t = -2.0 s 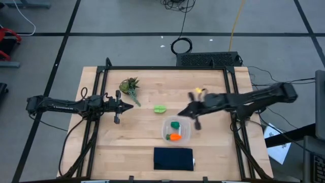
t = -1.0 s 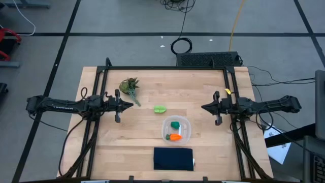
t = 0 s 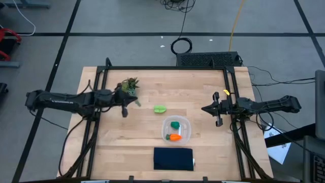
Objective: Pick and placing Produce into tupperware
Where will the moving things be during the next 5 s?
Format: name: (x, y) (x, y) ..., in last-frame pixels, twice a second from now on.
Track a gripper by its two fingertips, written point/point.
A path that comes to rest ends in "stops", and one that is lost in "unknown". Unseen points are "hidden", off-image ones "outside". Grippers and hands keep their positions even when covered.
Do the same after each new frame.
robot's left gripper: (138, 98)/(138, 98) (151, 100)/(151, 101) (156, 100)/(156, 100) (161, 101)/(161, 101) (162, 100)/(162, 104) (160, 99)/(160, 111) (160, 104)/(160, 115) (160, 103)/(160, 114) (161, 105)/(160, 115) (160, 106)/(160, 112) (161, 103)/(160, 109)

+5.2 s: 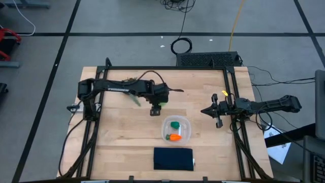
light green toy lettuce: (160, 102) (166, 106) (174, 119) (179, 124) (183, 128) (184, 130) (183, 133) (182, 133) stops
robot's left gripper: (161, 101)/(161, 108) (168, 103)/(168, 111) (178, 117)/(176, 125) (184, 122)/(182, 130) (186, 126)/(184, 134) (187, 129)/(185, 136) (187, 131)/(184, 138) (187, 131)/(183, 138) (186, 131)/(183, 138) (186, 132)/(182, 140) (189, 130)/(185, 139)

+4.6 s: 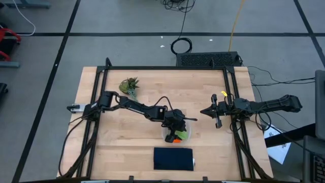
robot's left gripper: (186, 131)/(182, 140) (189, 131)/(185, 139) (183, 117)/(183, 117) (162, 101)/(162, 101) (142, 99)/(142, 99) (131, 95)/(131, 95) (129, 94)/(129, 94) (128, 103)/(128, 103) (126, 107)/(126, 107) stops

